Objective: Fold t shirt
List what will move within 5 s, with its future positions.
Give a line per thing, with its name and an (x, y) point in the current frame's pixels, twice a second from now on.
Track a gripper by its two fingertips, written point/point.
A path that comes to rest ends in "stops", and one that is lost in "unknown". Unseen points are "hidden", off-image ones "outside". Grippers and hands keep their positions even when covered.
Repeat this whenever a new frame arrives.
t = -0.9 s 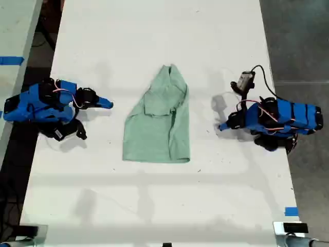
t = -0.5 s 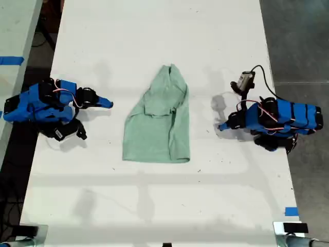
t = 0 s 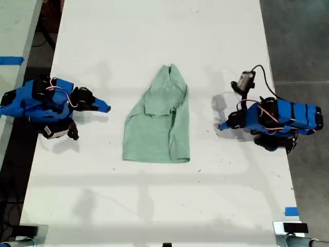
green t-shirt: (160, 122) (160, 122) (160, 122) (160, 122) (162, 122) (164, 122) (167, 120) (170, 119) stops
robot's left gripper: (110, 112)/(110, 112) (109, 121)/(109, 121) (122, 129)/(125, 129) (124, 136)/(129, 137) (129, 137)/(129, 137) (141, 134)/(141, 134) (154, 132)/(154, 132) (178, 132)/(178, 132) (173, 137)/(176, 137) (172, 127)/(175, 127) (131, 96)/(131, 96)

